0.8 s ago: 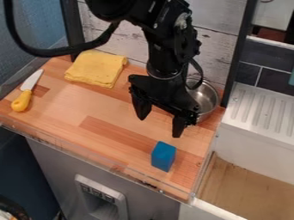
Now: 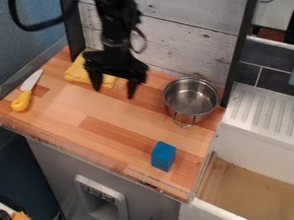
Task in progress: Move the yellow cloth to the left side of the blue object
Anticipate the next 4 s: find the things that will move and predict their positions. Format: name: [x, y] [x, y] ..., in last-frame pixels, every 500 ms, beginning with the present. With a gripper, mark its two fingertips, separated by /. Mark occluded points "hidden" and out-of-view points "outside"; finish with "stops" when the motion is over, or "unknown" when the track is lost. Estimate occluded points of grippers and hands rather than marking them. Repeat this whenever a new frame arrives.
yellow cloth: [96, 68] [96, 68] [96, 68] [96, 69] [96, 69] [99, 79] [110, 104] [118, 127] [123, 139]
black robot gripper: [97, 90]/[130, 98] [89, 80]/[120, 86] [80, 70]/[109, 74] [79, 70]/[107, 72] [84, 76]/[110, 78] [87, 87]/[113, 88] [94, 113]/[122, 117] [101, 133]/[131, 140] [104, 133]/[137, 141]

